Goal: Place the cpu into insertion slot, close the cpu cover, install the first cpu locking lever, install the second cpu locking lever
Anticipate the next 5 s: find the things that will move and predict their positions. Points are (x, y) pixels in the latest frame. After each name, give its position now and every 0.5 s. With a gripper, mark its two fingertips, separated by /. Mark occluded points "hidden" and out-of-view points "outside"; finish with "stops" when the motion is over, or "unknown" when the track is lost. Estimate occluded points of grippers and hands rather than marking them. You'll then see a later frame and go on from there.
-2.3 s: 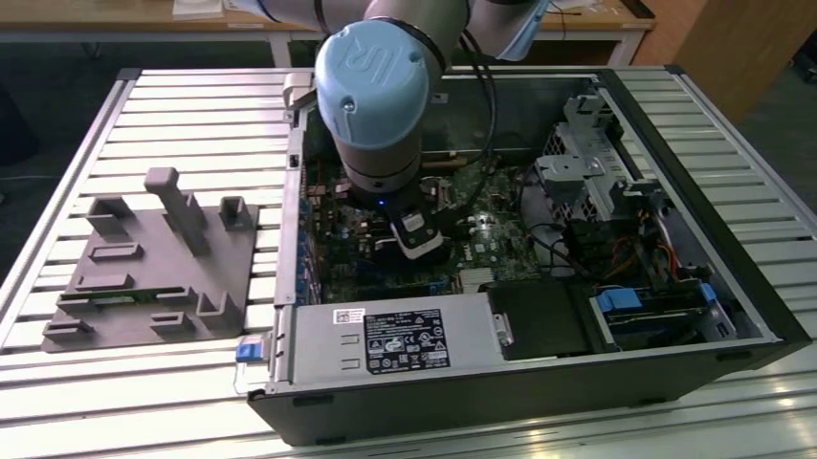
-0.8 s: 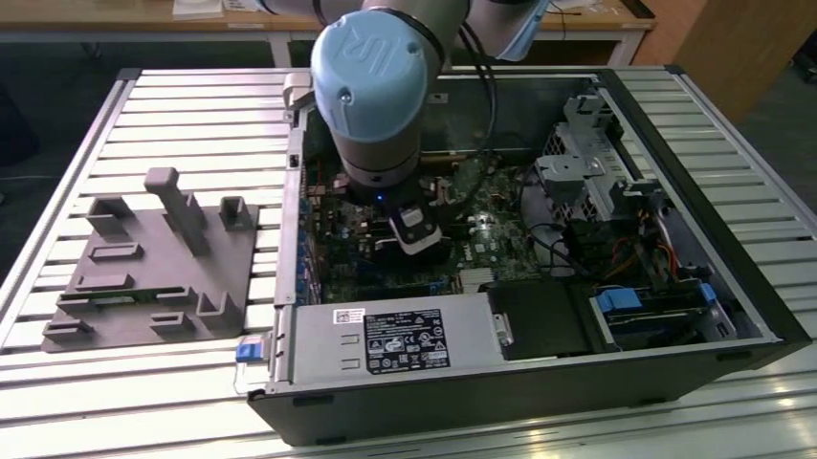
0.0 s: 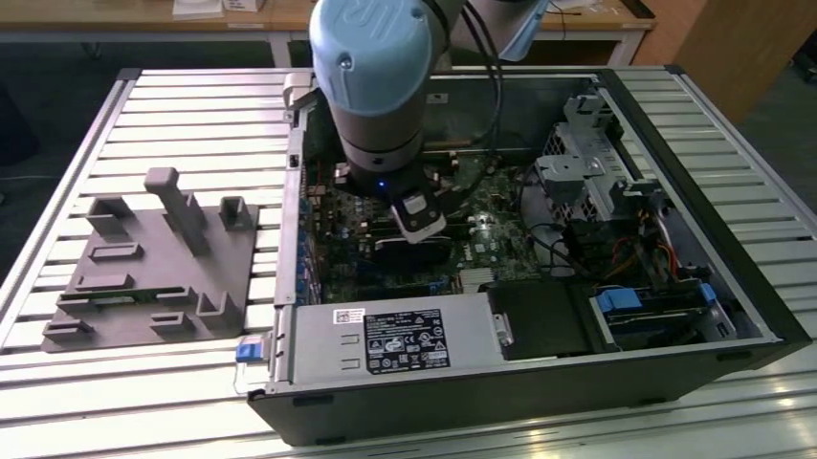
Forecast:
gripper: (392, 207)/(392, 207) (400, 211)/(400, 211) (408, 212)/(407, 212) (409, 208)/(409, 208) (411, 206)/(411, 206) (416, 209)/(415, 209) (416, 205)/(416, 205) (416, 198)/(416, 198) (421, 199)/(421, 199) stops

